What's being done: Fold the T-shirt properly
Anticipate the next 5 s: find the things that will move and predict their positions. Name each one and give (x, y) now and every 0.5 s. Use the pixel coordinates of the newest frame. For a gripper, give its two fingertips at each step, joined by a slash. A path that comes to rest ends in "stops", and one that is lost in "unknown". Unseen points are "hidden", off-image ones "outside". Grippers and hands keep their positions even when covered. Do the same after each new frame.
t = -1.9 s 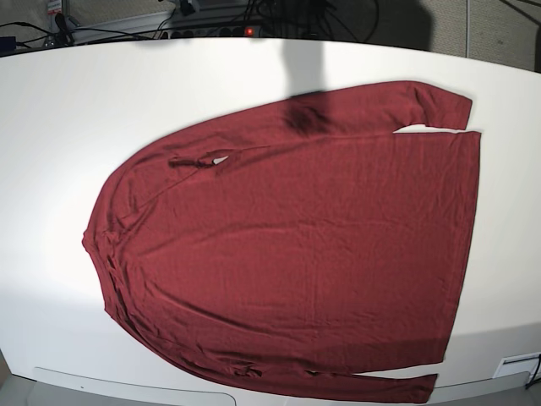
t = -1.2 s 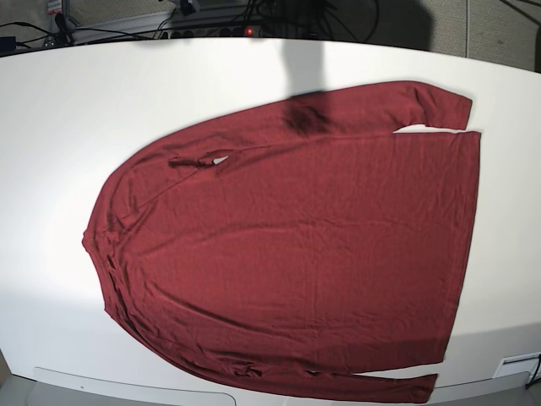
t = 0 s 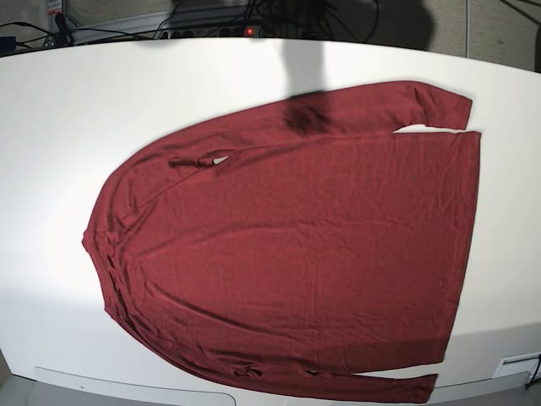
robot's left gripper: outside outside (451, 43)/(430, 31) (461, 68)/(448, 49) (463, 91)/(453, 69) (448, 92)/(441, 72) (445, 103)/(439, 83) (439, 75)/(439, 74) (435, 71)/(435, 70) stops
robot's right gripper: outside outside outside (173, 59)/(153, 89) (158, 83)/(145, 116) (163, 83)/(149, 117) (161, 83)/(146, 116) (158, 83)/(143, 115) (167, 89)/(152, 122) (191, 97)/(184, 129) (188, 114)/(181, 145)

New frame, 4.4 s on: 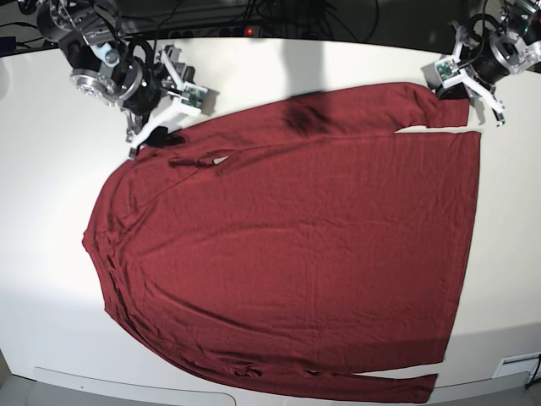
dark red long-sleeved T-shirt: (294, 245) (294, 245) (294, 245) (293, 248) (292, 259) (293, 265) stops
robot's left gripper: (435, 70)/(434, 70) (435, 70)/(434, 70) (435, 70)/(434, 70) (440, 68)/(440, 67) (470, 147)/(469, 147) (457, 165)/(457, 164) (471, 186)/(462, 175) (478, 168)/(465, 150) (461, 136)/(452, 117) (457, 119)/(457, 119) (473, 137)/(462, 111)
robot's right gripper: (190, 97)/(182, 129) (190, 110)/(183, 141) (184, 120)/(183, 124) (182, 123)/(182, 124) (171, 181)/(171, 183) (182, 215)/(181, 216) (183, 205)/(172, 222) (172, 202)/(159, 225) (169, 191)/(156, 214) (168, 185)/(155, 207) (169, 184)/(156, 207)

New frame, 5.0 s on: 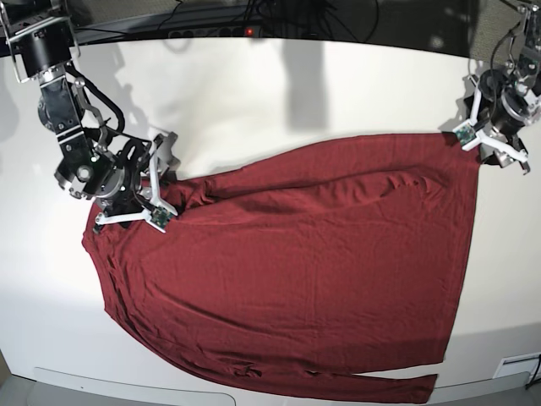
robot's left gripper: (473, 137)/(462, 111) (453, 131)/(442, 103) (468, 140)/(458, 120) (471, 149)/(464, 130) (472, 157)/(466, 137) (457, 168)/(450, 146) (459, 166)/(451, 146) (460, 151)/(459, 150) stops
robot's right gripper: (169, 184)/(156, 207) (181, 185)/(167, 207) (182, 183)/(167, 205) (182, 183)/(168, 205) (186, 182)/(172, 204) (186, 180)/(172, 202) (185, 171)/(171, 193) (179, 167)/(165, 188) (174, 156)/(161, 178) (156, 169)/(143, 191) (150, 186)/(148, 189)

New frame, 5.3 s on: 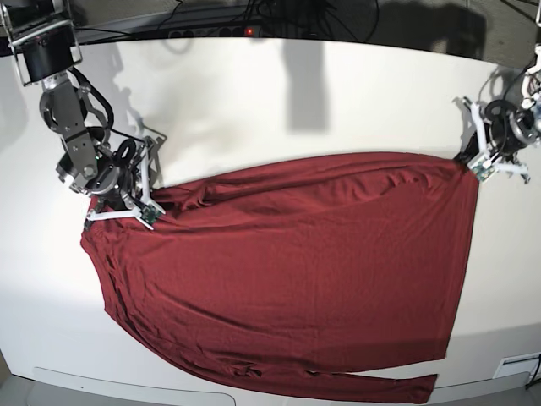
dark red long-sleeved T-shirt: (292, 268) (295, 266) (296, 276) (296, 282) (296, 282) (295, 282) (294, 282) (294, 282) (293, 279) (288, 249) (280, 208)
robot's left gripper: (457, 143)/(457, 142) (482, 167)/(481, 166) (471, 200)/(470, 199) (474, 221)/(473, 220) (477, 217)/(468, 210) (477, 217)/(466, 210) (464, 220)/(461, 219) (438, 212)/(438, 212) (432, 190)/(432, 190) (440, 150)/(440, 150) (450, 107)/(450, 107)
robot's right gripper: (145, 187)/(144, 188) (134, 204)/(132, 206) (140, 239)/(138, 241) (140, 241)/(139, 242) (144, 240)/(134, 249) (112, 269)/(99, 278) (129, 274)/(129, 274) (136, 238)/(136, 239) (137, 209)/(137, 209) (130, 152)/(129, 152) (124, 88)/(123, 89)

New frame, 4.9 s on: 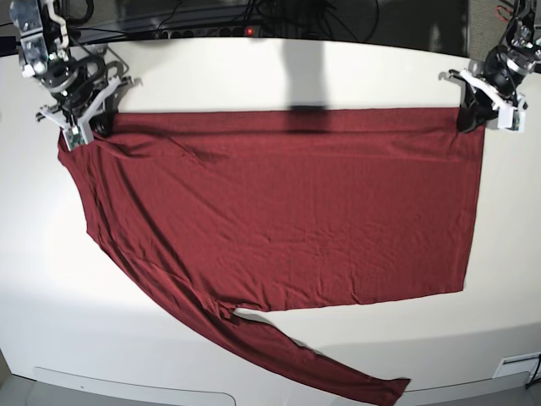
dark red long-sleeved T-shirt: (281, 215) (275, 183) (274, 175) (273, 168) stops
robot's left gripper: (450, 114)/(450, 114) (447, 75)/(447, 75) (442, 52)/(442, 52) (448, 63)/(448, 63) (475, 100)/(461, 91) (507, 159)/(492, 151) (523, 193)/(511, 191) (510, 221)/(500, 224) (464, 240)/(452, 239) (443, 242)/(436, 241) (441, 244)/(440, 244)
robot's right gripper: (125, 101)/(125, 101) (118, 60)/(118, 60) (119, 46)/(118, 46) (117, 44)/(117, 44) (121, 50)/(114, 54) (87, 91)/(77, 95) (100, 137)/(77, 146) (103, 156)/(80, 165) (103, 155)/(80, 163) (103, 152)/(80, 161) (100, 184)/(77, 192)

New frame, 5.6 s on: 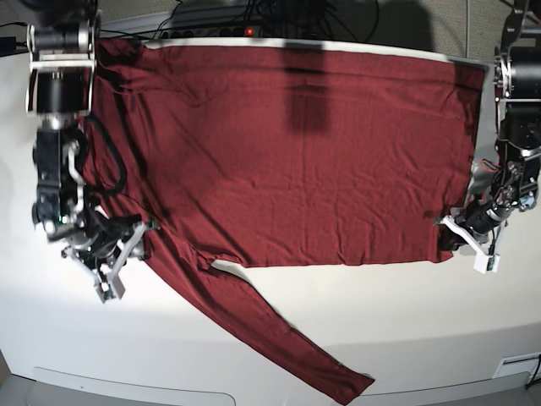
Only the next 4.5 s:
dark red long-sleeved T-shirt: (273, 164) (273, 164) (273, 164) (274, 165) (276, 166) (277, 166) (274, 158) (267, 145) stops
robot's left gripper: (440, 243)/(439, 243) (440, 243)/(439, 243) (440, 243)/(439, 243) (440, 243)/(439, 243) (444, 251)/(443, 251) (463, 240)/(463, 239) (482, 207)/(481, 207) (493, 188)/(492, 188) (489, 171)/(488, 170) (483, 179)/(482, 179)
robot's right gripper: (153, 262)/(133, 270) (147, 273)/(129, 280) (157, 246)/(140, 253) (167, 249)/(166, 249) (155, 265)/(154, 265) (173, 266)/(172, 267) (126, 218)/(125, 219) (97, 192)/(97, 192) (65, 175)/(64, 175) (115, 222)/(94, 229)

